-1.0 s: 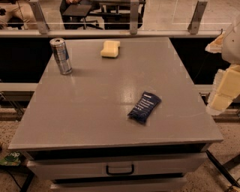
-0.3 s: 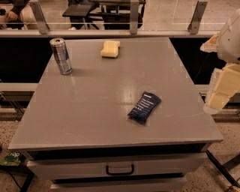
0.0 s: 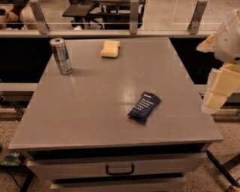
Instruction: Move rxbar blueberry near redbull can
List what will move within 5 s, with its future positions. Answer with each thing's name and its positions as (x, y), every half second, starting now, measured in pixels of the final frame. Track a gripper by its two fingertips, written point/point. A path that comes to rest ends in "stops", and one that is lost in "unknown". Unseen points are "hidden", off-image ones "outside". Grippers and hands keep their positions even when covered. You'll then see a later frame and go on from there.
dark blue snack bar: (144, 108) (144, 108) (144, 108) (144, 108) (144, 108) (144, 108) (144, 108) (138, 101) (131, 97) (106, 89) (91, 84)
robot gripper: (197, 49)/(206, 112) (163, 56)/(183, 113) (140, 65)/(169, 118) (129, 74)/(165, 120) (124, 79)/(161, 120) (125, 87)/(158, 120) (131, 100)/(150, 117) (130, 99)/(140, 109) (123, 95)/(132, 105) (98, 85)/(106, 95) (84, 81)/(90, 90)

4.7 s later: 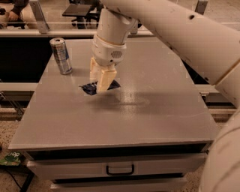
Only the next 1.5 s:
dark blue snack bar: (100, 87) (87, 83) (83, 80) (84, 76)
robot gripper: (92, 83)/(100, 92) (79, 80)/(86, 89) (76, 76)/(81, 86) (77, 73)/(81, 82)

